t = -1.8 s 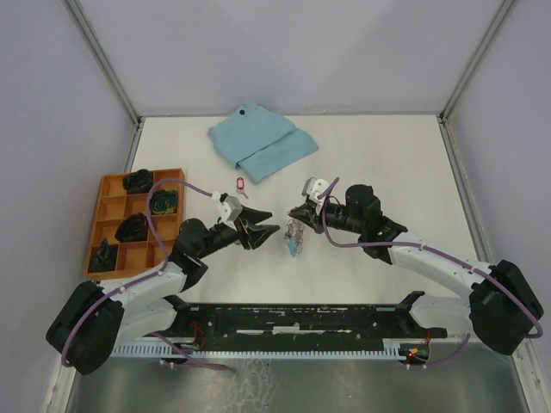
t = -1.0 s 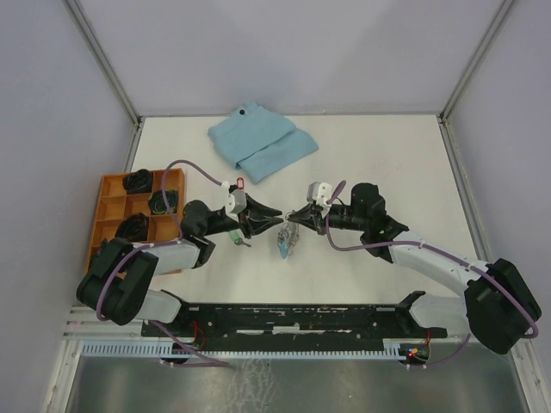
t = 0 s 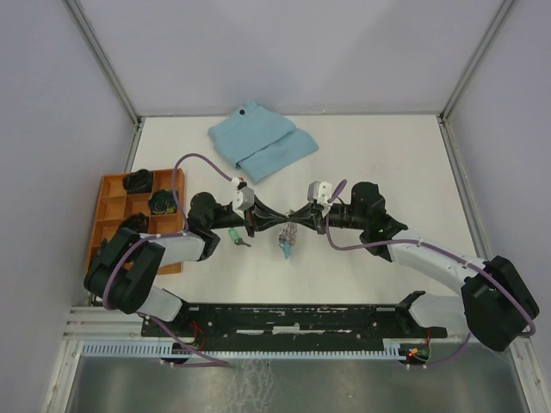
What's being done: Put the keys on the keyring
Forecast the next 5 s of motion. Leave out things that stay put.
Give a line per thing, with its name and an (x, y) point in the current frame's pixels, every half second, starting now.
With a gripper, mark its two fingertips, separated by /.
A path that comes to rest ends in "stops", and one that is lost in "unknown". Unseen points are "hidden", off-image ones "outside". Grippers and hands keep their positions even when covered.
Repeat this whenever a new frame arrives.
robot's right gripper: (287, 218)/(287, 218) (296, 220)/(298, 212) (297, 216)/(299, 205) (291, 222)/(291, 214) (290, 218)/(290, 218) (289, 218)/(289, 218) (288, 213)/(288, 213) (287, 212)/(287, 212) (285, 213)/(285, 213) (297, 216)/(298, 209) (297, 222)/(298, 214)

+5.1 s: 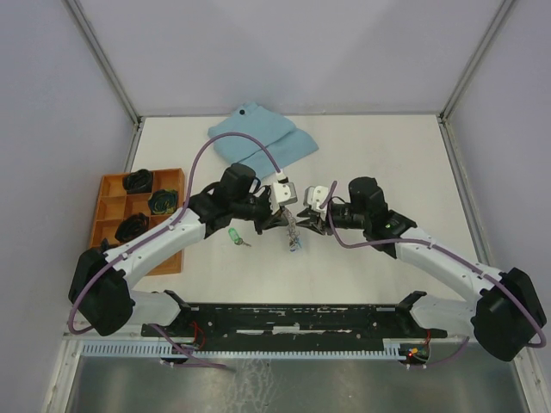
robot's left gripper: (288, 223)/(288, 223) (288, 224)/(288, 224) (289, 225)/(289, 225) (278, 212)/(284, 222) (239, 210)/(262, 215) (223, 236)/(238, 233) (231, 233)/(239, 232) (238, 237)/(239, 237) (240, 237)/(240, 237) (245, 236)/(246, 235) (245, 235)/(245, 235)

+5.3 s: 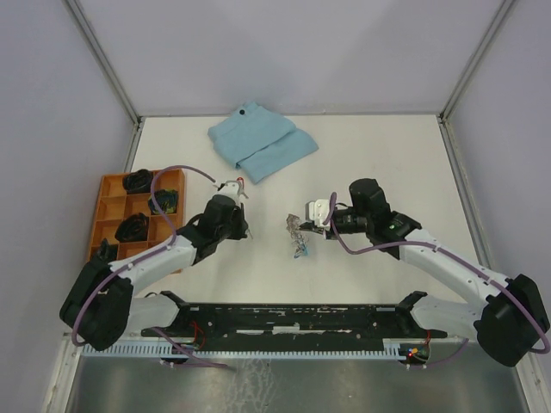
key with green tag: (246, 230) (256, 215) (270, 224) (277, 229) (283, 233) (286, 235) stops
robot's left gripper: (246, 225)/(246, 225) (261, 210)/(261, 210) (276, 220)/(276, 220) (285, 230)/(285, 230) (289, 231)/(289, 231) stops

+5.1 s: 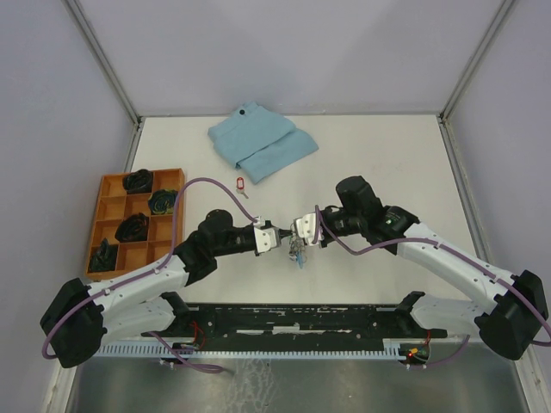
robot's left gripper: (292, 233)/(292, 233) (294, 233)/(294, 233) (291, 231)/(291, 231) (290, 234)/(290, 234) (283, 236)/(285, 244) (278, 225)/(281, 233) (286, 222)/(287, 223) (292, 229)/(292, 229) (282, 226)/(283, 229) (287, 227)/(288, 231) (291, 224)/(292, 228)

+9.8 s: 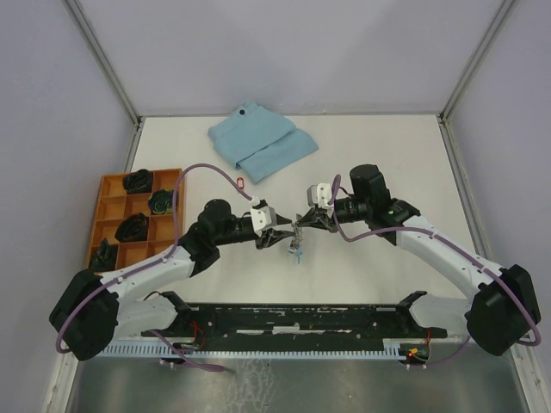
robot's left gripper: (292, 222)/(294, 232) (295, 227)/(295, 227) (298, 234)/(298, 234) (288, 225)/(290, 230) (288, 220)/(290, 228) (291, 223)/(292, 226) stops

